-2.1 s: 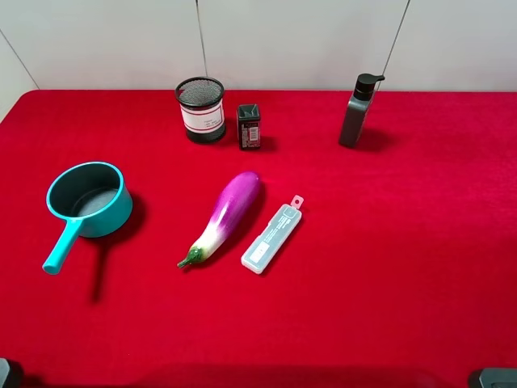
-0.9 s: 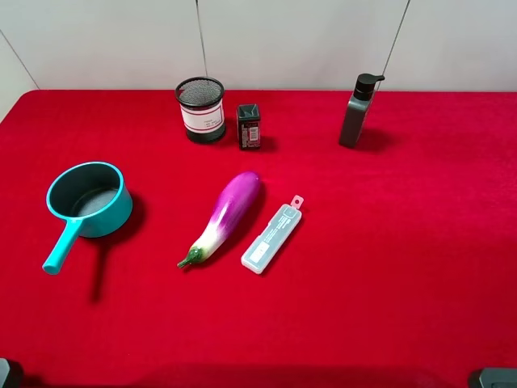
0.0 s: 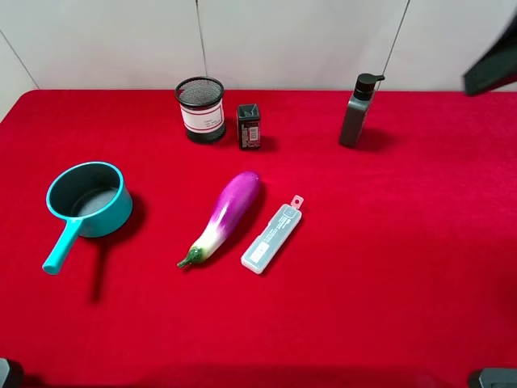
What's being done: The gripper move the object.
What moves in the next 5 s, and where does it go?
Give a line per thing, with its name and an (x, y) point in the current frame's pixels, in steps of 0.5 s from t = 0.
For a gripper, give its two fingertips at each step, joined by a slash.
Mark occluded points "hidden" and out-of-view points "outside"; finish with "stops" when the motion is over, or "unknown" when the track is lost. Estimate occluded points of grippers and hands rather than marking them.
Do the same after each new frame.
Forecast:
purple and white eggplant: (225, 217) (225, 217) (225, 217) (225, 217) (225, 217) (225, 217) (225, 217) (225, 217) (226, 217) (236, 221) (236, 219)
black robot gripper: (467, 88)/(515, 92) (360, 79)/(441, 80) (295, 99)/(377, 99) (261, 129)/(339, 131) (228, 159)/(302, 162) (212, 184)/(281, 186) (212, 199)/(276, 200) (212, 208)/(271, 210) (213, 211)/(266, 212) (224, 214)/(256, 214) (223, 211)/(257, 211)

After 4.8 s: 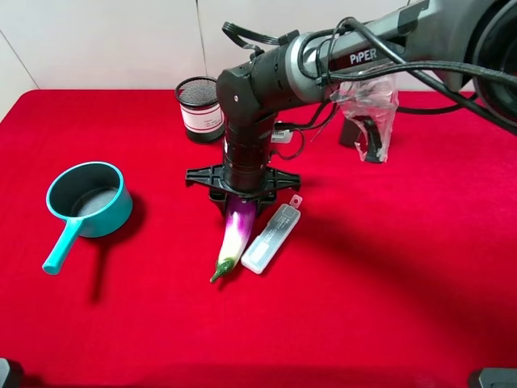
purple and white eggplant: (237, 222) (234, 211) (237, 194) (261, 147) (286, 101) (327, 76) (378, 65) (414, 71) (427, 86) (419, 104) (411, 123)
black robot gripper: (225, 216)/(257, 215) (221, 201)/(257, 203) (221, 185)/(259, 185) (242, 140)/(283, 140) (264, 96)/(306, 95) (304, 72)/(346, 71) (355, 62)/(397, 61) (392, 69)/(433, 68) (405, 83)/(445, 81) (398, 100)/(435, 99) (391, 118)/(426, 117)

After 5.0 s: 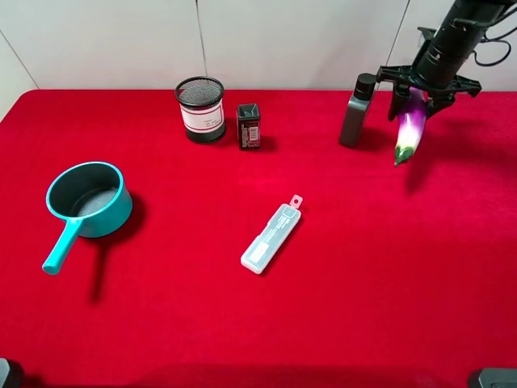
purple and white eggplant: (410, 124) (413, 128) (419, 135) (417, 140) (403, 147) stops
black robot gripper: (391, 120)/(425, 119) (392, 121)/(426, 120) (396, 128)/(432, 124) (394, 134)/(431, 130) (385, 132)/(431, 135) (385, 135)/(433, 139) (390, 126)/(440, 130) (406, 85)/(465, 86) (427, 45)/(489, 43) (473, 27)/(507, 27) outside

